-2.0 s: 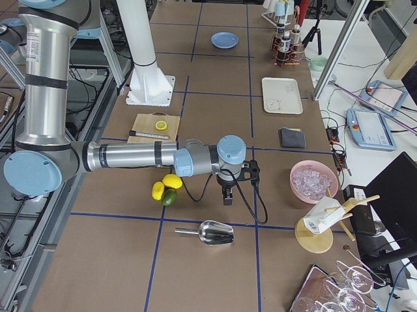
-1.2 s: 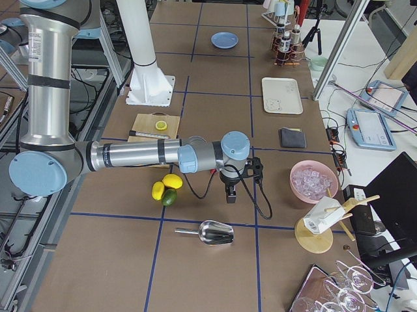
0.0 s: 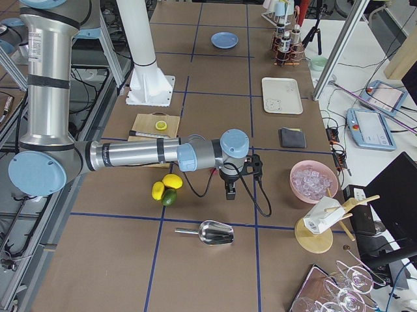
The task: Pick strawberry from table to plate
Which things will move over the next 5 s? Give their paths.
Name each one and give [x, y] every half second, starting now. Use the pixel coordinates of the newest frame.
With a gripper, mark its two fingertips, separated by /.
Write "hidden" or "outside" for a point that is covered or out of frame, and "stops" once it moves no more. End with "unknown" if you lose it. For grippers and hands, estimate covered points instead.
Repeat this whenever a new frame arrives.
blue plate: [224, 40] [224, 40] [224, 40] [224, 40] [224, 40] [224, 40] [225, 41] [225, 43] [222, 55] [218, 70] [214, 85]
robot's left gripper: outside outside/[234, 1] [236, 11]/[233, 14] [234, 24]/[230, 28] [234, 30]/[231, 34] [232, 34]/[228, 38] [230, 36]/[228, 39] [230, 37]/[229, 38] [232, 39]/[232, 39] [221, 66]/[220, 66] [216, 80]/[216, 80]
robot's right gripper: [227, 175]/[229, 196] [227, 173]/[230, 193] [227, 173]/[230, 194] [225, 173]/[228, 193] [223, 173]/[227, 193] [222, 174]/[225, 194] [222, 174]/[224, 194] [222, 174]/[224, 194] [221, 172]/[223, 192] stops

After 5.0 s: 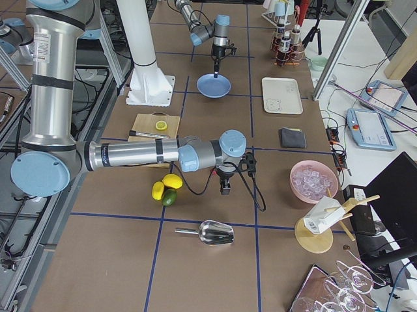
red strawberry: [214, 172] [214, 172] [214, 172] [214, 172] [214, 172] [214, 172] [214, 172] [213, 169] [213, 160] [215, 143] [213, 110]
robot's left gripper: [216, 80]/[216, 80] [217, 82]/[217, 82] [218, 82]/[217, 83] [218, 79]/[217, 80] [219, 78]/[217, 79] [219, 78]/[218, 79] [219, 78]/[218, 79] [219, 78]/[218, 79] [219, 78]/[218, 79] [220, 76]/[219, 77] [225, 68]/[224, 68]
robot's right gripper: [220, 170]/[222, 190] [220, 169]/[222, 189] [219, 166]/[222, 186] [218, 159]/[220, 178] [215, 156]/[215, 172] [214, 160]/[213, 176] [213, 166]/[212, 179] [212, 168]/[212, 175] [213, 163]/[213, 169] [216, 140]/[215, 146] [214, 108]/[212, 113]

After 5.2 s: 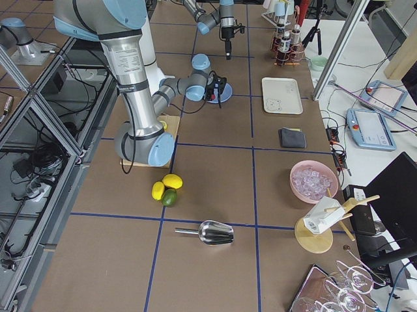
robot's left gripper: [229, 61]/[228, 61] [238, 41]/[235, 41] [238, 37]/[235, 38] [238, 37]/[235, 38] [238, 38]/[235, 39] [238, 38]/[235, 39] [239, 35]/[236, 36] [242, 16]/[237, 20] outside/[237, 1] outside outside/[227, 0]
robot's right gripper: [212, 97]/[211, 102] [214, 84]/[211, 88] [216, 88]/[214, 92] [217, 91]/[215, 95] [217, 91]/[215, 95] [219, 84]/[213, 94] [225, 86]/[218, 98] [237, 120]/[234, 135] [238, 160]/[239, 179] [229, 182]/[232, 203] [225, 186]/[227, 208]

